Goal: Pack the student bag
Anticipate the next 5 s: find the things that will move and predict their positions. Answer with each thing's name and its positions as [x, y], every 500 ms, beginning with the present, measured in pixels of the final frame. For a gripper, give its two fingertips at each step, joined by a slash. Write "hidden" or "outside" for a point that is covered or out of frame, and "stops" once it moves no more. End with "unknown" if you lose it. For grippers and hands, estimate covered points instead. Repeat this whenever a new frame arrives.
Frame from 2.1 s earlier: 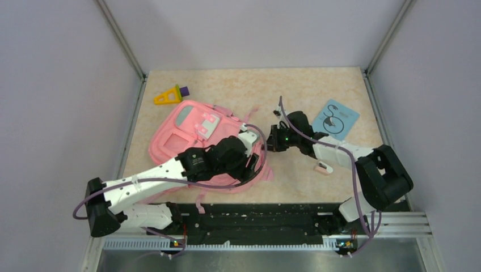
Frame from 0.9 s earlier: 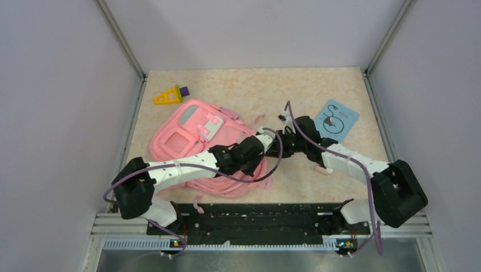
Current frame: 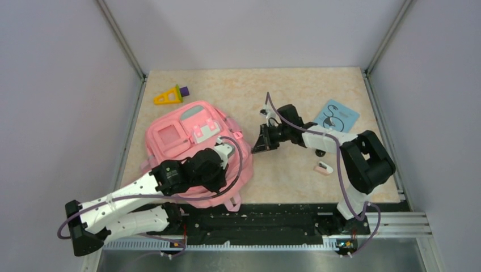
pink backpack: [199, 154] [203, 156] [203, 157] [201, 157] [198, 159] [195, 159] [196, 158] [202, 156] [206, 155] [211, 154] [222, 151]
robot's left gripper: [225, 184]/[225, 184] [235, 167]/[246, 174] [242, 161]/[255, 169] [246, 167]/[246, 167] [233, 172]/[233, 172] [222, 173]/[222, 173] [235, 167]/[235, 167] [254, 133]/[267, 137] [211, 141]/[229, 139] [190, 162]/[208, 156] [196, 145]/[214, 139]
robot's right gripper: [253, 151]/[253, 151] [252, 153]/[252, 153] [253, 155]/[254, 155] [255, 155]/[255, 155] [248, 153]/[249, 153] [238, 145]/[239, 145] [246, 133]/[252, 132] [272, 120]/[287, 116] [255, 137]/[268, 131] [249, 145]/[249, 145] [253, 173]/[253, 173]

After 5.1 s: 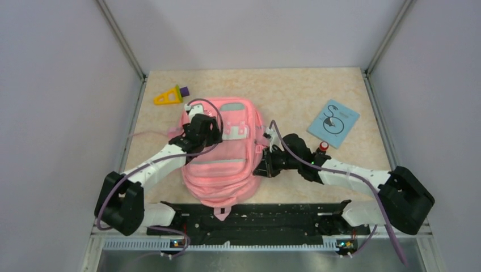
robot's left gripper: [201, 139]/[218, 135] [205, 129]/[223, 127] [192, 151]/[210, 146] [187, 159]/[205, 154] [195, 157]/[196, 157] [195, 156]/[197, 156] [195, 156]/[196, 155] [194, 157]/[196, 156] [194, 156]/[195, 155] [195, 156]/[196, 155] [188, 155]/[199, 149]
robot's right gripper: [253, 172]/[254, 172] [262, 145]/[270, 139] [259, 142]/[263, 137] [258, 146]/[262, 140] [259, 145]/[259, 145] [263, 139]/[263, 139] [263, 140]/[263, 140] [259, 166]/[259, 166] [246, 183]/[246, 183] [223, 183]/[223, 183] [212, 186]/[220, 179]

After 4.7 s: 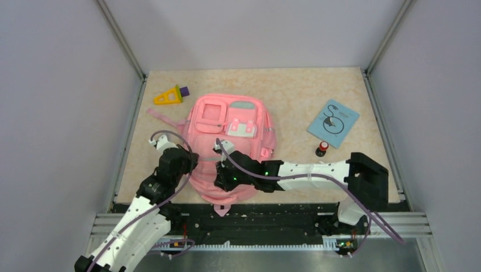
robot's left gripper: [194, 155]/[196, 154] [193, 157]/[205, 152] [207, 177]/[220, 176] [207, 186]/[215, 185] [214, 186]/[214, 186] [217, 176]/[217, 176] [215, 172]/[215, 172] [215, 170]/[215, 170] [215, 169]/[215, 169] stops
robot's right gripper: [214, 183]/[215, 183] [221, 180]/[233, 169] [244, 174]/[258, 160] [243, 171]/[260, 161] [243, 173]/[259, 163] [234, 178]/[243, 160] [228, 180]/[234, 164] [231, 174]/[238, 160] [236, 170]/[242, 159] [233, 172]/[239, 158] [231, 166]/[236, 158]

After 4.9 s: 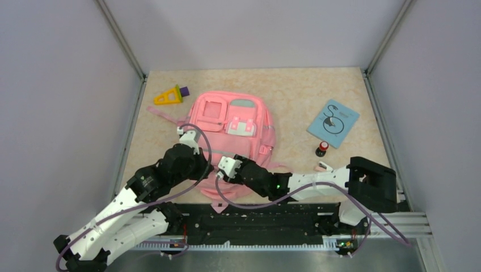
light blue book: [333, 122] [333, 122] [333, 122] [333, 122] [333, 122] [333, 122] [333, 122] [333, 122] [333, 122] [329, 122] [320, 120]
robot's left gripper: [212, 167]/[212, 167] [201, 150]/[201, 150] [188, 135]/[188, 135] [190, 122]/[196, 121] [224, 133]/[238, 146] [225, 140]/[238, 155] [233, 147]/[238, 151] [262, 118]/[277, 128] [294, 121]/[308, 121] [308, 122]/[321, 121] [302, 126]/[314, 123]
robot's right gripper: [231, 167]/[236, 157] [238, 153]/[239, 153] [246, 146]/[246, 145] [250, 149]/[250, 148] [248, 147]/[248, 146] [247, 147]/[248, 146] [258, 133]/[274, 119] [328, 106]/[348, 114] [342, 125]/[357, 137] [333, 123]/[344, 132] [323, 120]/[334, 125]

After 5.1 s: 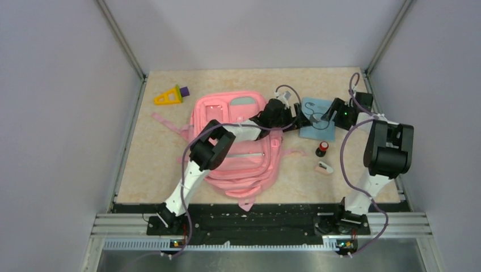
pink backpack: [235, 144] [232, 146] [227, 147] [224, 148] [224, 149] [223, 149] [222, 149] [222, 150] [222, 150] [220, 154] [220, 154]
light blue book: [318, 119] [306, 116] [284, 119] [270, 121] [270, 120] [269, 120] [268, 120] [269, 120] [269, 119] [269, 119] [271, 123]
robot's left gripper: [301, 127]/[313, 124] [295, 122]/[308, 119] [290, 119]/[303, 118] [268, 123]/[286, 123] [254, 105]/[272, 103] [253, 96]/[271, 94] [251, 99]/[269, 97] [252, 103]/[269, 99] [250, 105]/[267, 102] [257, 109]/[264, 105] [266, 108]/[267, 108]
robot's right gripper: [321, 119]/[332, 125] [309, 115]/[320, 119] [283, 119]/[293, 122] [273, 123]/[283, 126] [273, 123]/[283, 125] [273, 123]/[283, 125] [272, 124]/[282, 126] [272, 124]/[282, 126] [272, 124]/[281, 127] [272, 125]/[281, 127] [276, 128]/[288, 131]

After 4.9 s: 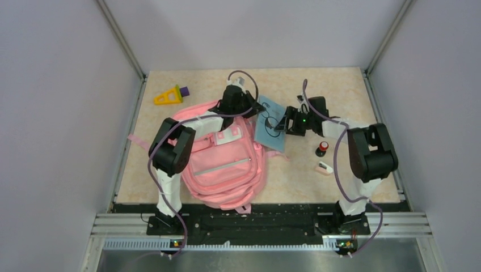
light blue book: [271, 124] [270, 118] [270, 115] [273, 115] [288, 118] [293, 131] [292, 135] [283, 149] [267, 156] [251, 162] [235, 158]
robot's left gripper: [264, 109]/[265, 109] [264, 92]/[265, 92] [258, 99]/[259, 99] [253, 101]/[257, 104] [234, 149]/[248, 160] [227, 167]/[241, 181] [231, 170]/[234, 173] [228, 150]/[228, 150] stops
robot's right gripper: [274, 129]/[285, 132] [287, 111]/[297, 110] [279, 120]/[281, 116] [280, 117]/[280, 116] [298, 117]/[299, 117] [301, 128]/[302, 128] [302, 129]/[302, 129] [293, 143]/[293, 143] [278, 151]/[278, 152] [262, 164]/[263, 165] [239, 147]/[240, 148]

